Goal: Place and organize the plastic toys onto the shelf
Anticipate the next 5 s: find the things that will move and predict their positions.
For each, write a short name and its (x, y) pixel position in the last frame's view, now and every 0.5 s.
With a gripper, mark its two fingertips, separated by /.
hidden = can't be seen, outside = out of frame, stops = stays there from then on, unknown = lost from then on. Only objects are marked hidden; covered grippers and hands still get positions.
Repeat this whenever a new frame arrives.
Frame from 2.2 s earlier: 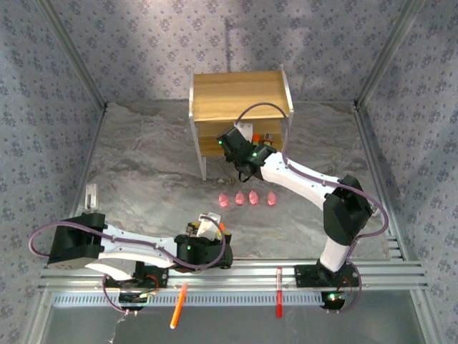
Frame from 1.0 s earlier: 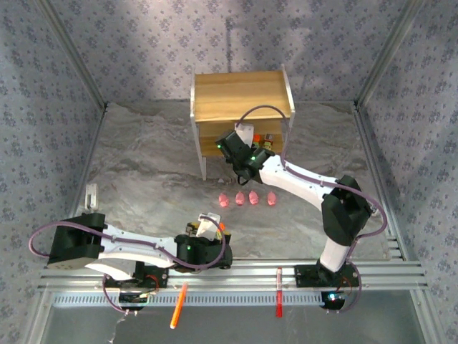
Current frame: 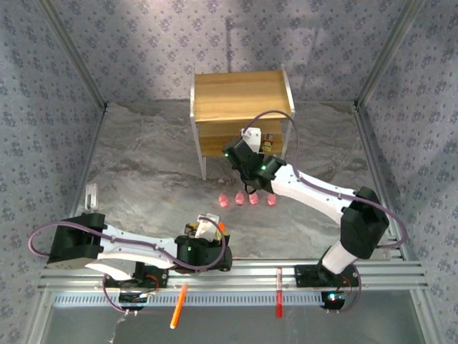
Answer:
robot's left gripper: (198, 227)/(222, 233) (204, 226)/(228, 232) (205, 230)/(229, 234) (207, 233)/(228, 235) (207, 235)/(226, 236) (200, 234)/(219, 236) (210, 231)/(229, 236) (199, 228)/(218, 235) (197, 229)/(212, 236) (206, 230)/(219, 237) (207, 228)/(219, 234)
robot's right gripper: (239, 151)/(251, 152) (249, 171)/(262, 170) (258, 173)/(271, 173) stops

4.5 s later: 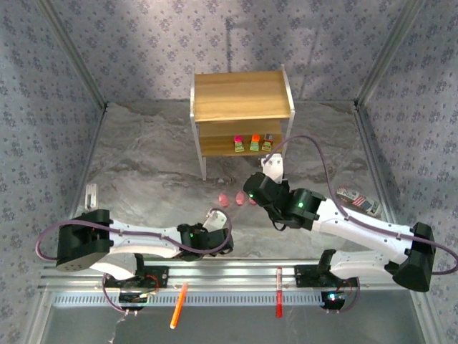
robot's left gripper: (206, 230)/(219, 237) (207, 229)/(219, 234) (207, 229)/(218, 235) (209, 230)/(217, 234) (210, 230)/(216, 233) (215, 219)/(222, 221) (219, 194)/(226, 196) (217, 169)/(224, 171) (218, 156)/(225, 157) (217, 149)/(224, 150) (219, 147)/(226, 147)
robot's right gripper: (258, 175)/(271, 174) (259, 175)/(272, 174) (260, 175)/(272, 175) (261, 175)/(273, 175) (261, 175)/(273, 175) (272, 180)/(283, 179) (283, 185)/(294, 185) (287, 190)/(297, 190) (288, 194)/(298, 194) stops

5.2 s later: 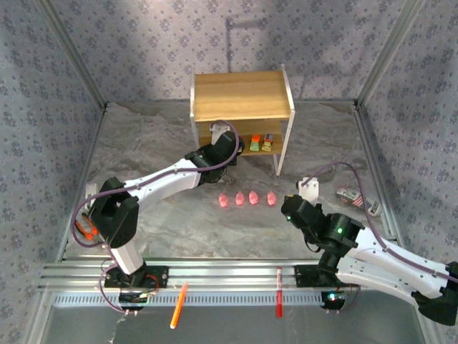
robot's left gripper: (219, 146)/(226, 146) (217, 146)/(228, 145) (218, 148)/(230, 147) (218, 149)/(232, 149) (212, 157)/(227, 158) (209, 178)/(225, 181) (208, 193)/(224, 197) (208, 197)/(224, 201) stops
robot's right gripper: (290, 197)/(301, 197) (290, 197)/(301, 197) (290, 197)/(301, 197) (289, 197)/(300, 197) (283, 199)/(295, 199) (277, 197)/(288, 197) (270, 199)/(283, 199) (267, 201)/(279, 201) stops

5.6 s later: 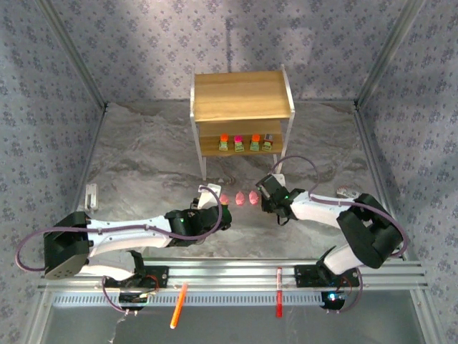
robot's left gripper: (206, 201)/(221, 204) (206, 201)/(221, 204) (208, 202)/(223, 206) (210, 204)/(227, 209) (209, 204)/(229, 209) (210, 203)/(230, 209) (208, 204)/(228, 210) (205, 205)/(225, 212) stops
robot's right gripper: (267, 201)/(277, 201) (268, 201)/(275, 200) (270, 195)/(277, 195) (276, 187)/(283, 187) (276, 169)/(284, 169) (273, 145)/(282, 144) (269, 120)/(278, 119) (273, 110)/(282, 109) (271, 107)/(280, 107) stops

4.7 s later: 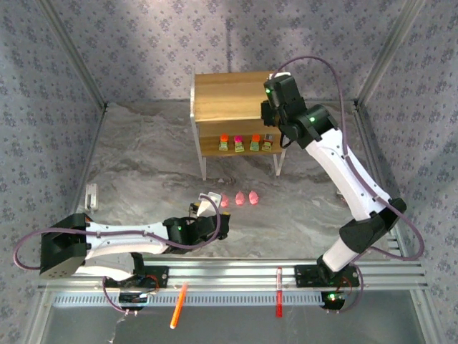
robot's right gripper: (271, 107)/(280, 107) (269, 107)/(280, 106) (268, 105)/(281, 104) (274, 103)/(291, 102) (285, 125)/(301, 124) (284, 153)/(296, 152) (270, 181)/(281, 179) (259, 192)/(269, 190) (252, 197)/(262, 195) (249, 199)/(261, 197) (248, 200)/(261, 199)

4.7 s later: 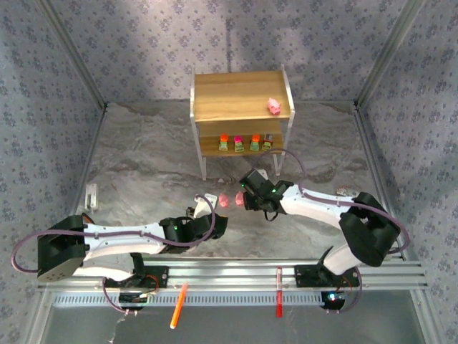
robot's right gripper: (249, 200)/(261, 198) (249, 200)/(262, 198) (249, 200)/(260, 199) (250, 200)/(259, 199) (251, 199)/(258, 198) (251, 197)/(258, 196) (255, 193)/(263, 192) (256, 177)/(264, 175) (257, 156)/(266, 154) (258, 122)/(268, 121) (255, 109)/(264, 108)

